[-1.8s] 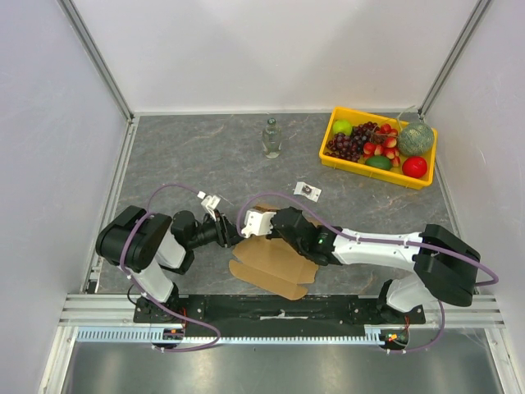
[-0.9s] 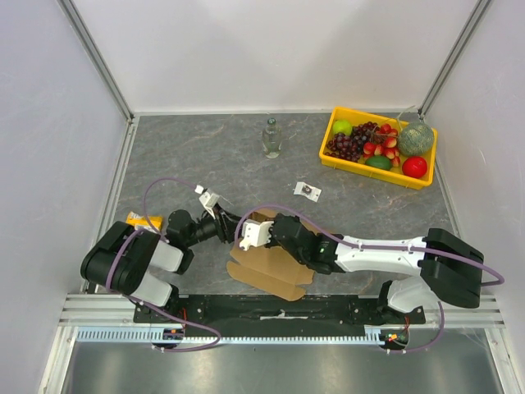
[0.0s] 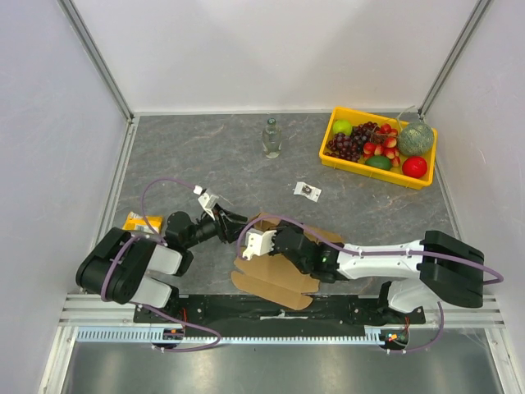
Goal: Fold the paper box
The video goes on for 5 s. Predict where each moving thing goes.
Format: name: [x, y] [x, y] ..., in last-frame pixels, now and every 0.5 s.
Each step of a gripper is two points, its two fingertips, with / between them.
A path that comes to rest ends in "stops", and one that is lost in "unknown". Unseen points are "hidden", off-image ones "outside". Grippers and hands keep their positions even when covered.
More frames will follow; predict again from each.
brown cardboard box blank: [281, 259] [285, 249] [285, 248] [284, 249] [283, 249] [283, 250] [284, 253] [284, 253] [284, 253] [282, 254] [279, 258]
robot's left gripper: [247, 218]/[253, 224] [248, 221]/[253, 227] [248, 222]/[253, 228] [244, 215]/[250, 222] [234, 204]/[242, 208] [235, 209]/[243, 211] [243, 215]/[247, 218] [245, 223]/[249, 226] [249, 229]/[253, 232] [251, 225]/[257, 231] [254, 222]/[261, 230]

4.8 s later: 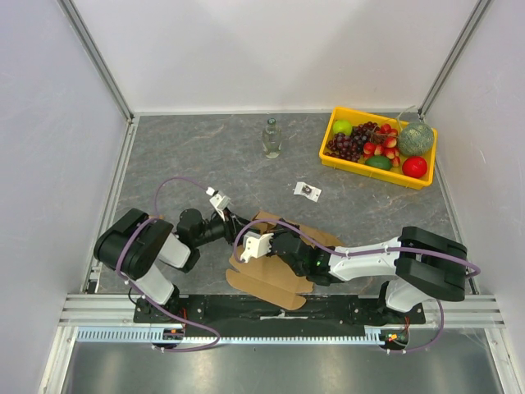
brown cardboard box blank: [280, 258] [277, 260] [274, 261] [270, 262] [267, 263] [267, 260] [268, 259] [269, 260] [268, 261] [264, 262] [258, 264]
robot's left gripper: [253, 223]/[260, 230] [254, 219]/[262, 227] [256, 220]/[261, 224] [258, 221]/[258, 221] [260, 222]/[260, 222] [255, 219]/[255, 219] [256, 218]/[256, 218] [254, 221]/[254, 221] [249, 223]/[253, 226] [247, 220]/[255, 225] [246, 210]/[254, 215]
robot's right gripper: [279, 220]/[279, 220] [278, 221]/[278, 221] [277, 223]/[277, 222] [274, 223]/[275, 221] [271, 224]/[272, 219] [262, 222]/[267, 210] [270, 200]/[281, 189] [274, 193]/[282, 188] [268, 209]/[275, 204] [267, 217]/[273, 211] [264, 220]/[270, 214]

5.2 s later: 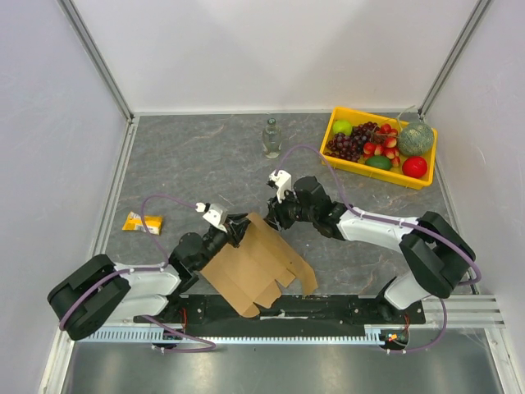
brown cardboard box blank: [256, 264] [259, 265] [264, 266] [270, 262] [276, 257] [281, 255] [281, 256] [282, 257] [283, 258] [289, 260] [291, 262]
robot's left gripper: [249, 214]/[252, 216] [252, 222]/[253, 223] [253, 226]/[256, 228] [256, 229]/[256, 229] [264, 220]/[264, 220] [264, 219]/[264, 219] [260, 225]/[262, 227] [256, 223]/[264, 228] [249, 225]/[263, 235] [247, 228]/[265, 240] [248, 230]/[267, 245]
robot's right gripper: [263, 221]/[268, 215] [263, 220]/[268, 214] [262, 221]/[267, 215] [262, 221]/[267, 215] [266, 215]/[272, 208] [266, 206]/[269, 204] [262, 213]/[265, 212] [260, 217]/[262, 215] [260, 216]/[262, 214] stops

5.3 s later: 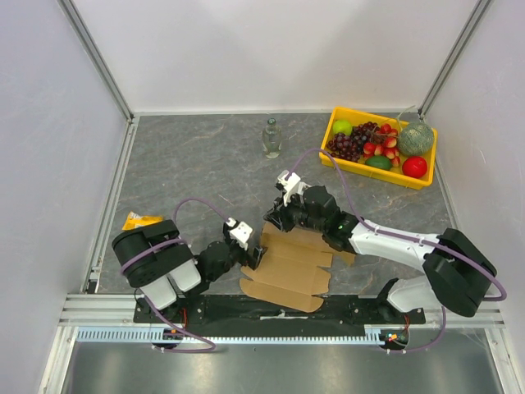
brown cardboard box blank: [292, 263] [292, 263] [292, 263] [292, 264] [292, 265] [292, 265] [292, 264] [292, 264] [292, 264] [291, 264] [280, 259]
robot's left gripper: [248, 231]/[267, 247] [250, 222]/[270, 238] [249, 221]/[268, 238] [243, 220]/[262, 238] [239, 222]/[257, 235] [234, 223]/[253, 235] [232, 218]/[252, 230] [231, 219]/[252, 230] [229, 220]/[251, 231] [227, 219]/[249, 229] [220, 211]/[243, 220]
robot's right gripper: [264, 216]/[267, 214] [265, 217]/[267, 215] [267, 223]/[268, 221] [267, 230]/[267, 230] [266, 235]/[266, 235] [265, 232]/[267, 230] [282, 216]/[285, 214] [294, 250]/[298, 247] [294, 280]/[302, 276] [291, 278]/[302, 273] [280, 274]/[290, 266]

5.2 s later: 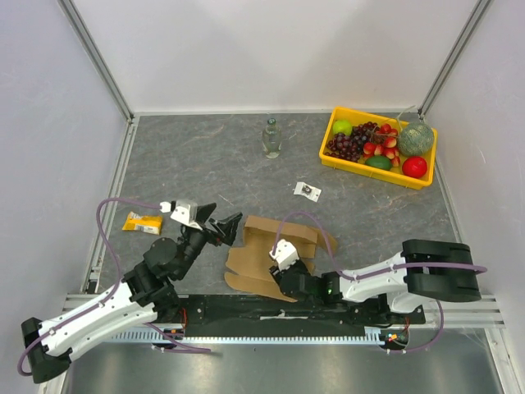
brown cardboard box blank: [276, 257] [267, 245] [267, 243] [267, 243] [267, 243] [266, 242] [264, 236] [262, 229] [264, 228] [269, 231] [268, 231]
robot's left gripper: [218, 204]/[241, 212] [216, 200]/[240, 209] [213, 200]/[237, 209] [207, 199]/[232, 207] [205, 199]/[230, 207] [201, 199]/[226, 207] [200, 200]/[225, 208] [198, 201]/[223, 207] stops
robot's right gripper: [275, 272]/[285, 263] [262, 260]/[268, 250] [262, 258]/[267, 246] [244, 260]/[256, 251] [263, 259]/[279, 256] [265, 256]/[281, 254] [265, 252]/[279, 247] [264, 243]/[276, 236] [265, 242]/[273, 233] [277, 242]/[283, 236] [289, 241]/[289, 241]

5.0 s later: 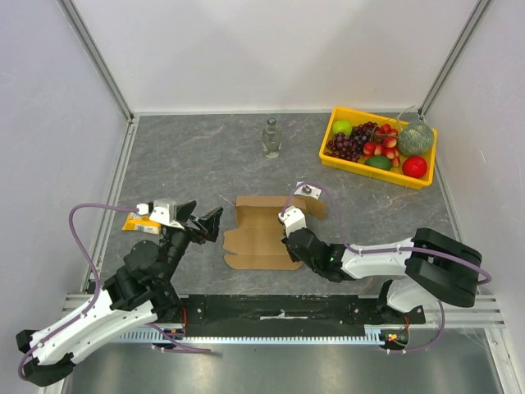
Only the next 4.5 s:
robot's left gripper: [198, 201]/[221, 206] [197, 202]/[220, 207] [217, 191]/[239, 198] [232, 158]/[249, 162] [244, 170]/[260, 174] [238, 177]/[254, 180] [233, 186]/[249, 188] [224, 195]/[240, 196] [228, 185]/[228, 185] [231, 191]/[231, 191]
robot's right gripper: [288, 240]/[288, 240] [283, 232]/[283, 232] [285, 234]/[285, 234] [298, 224]/[298, 224] [329, 210]/[329, 210] [329, 214]/[329, 214] [329, 218]/[329, 218] [324, 217]/[324, 217] [308, 212]/[308, 212] [299, 196]/[299, 196]

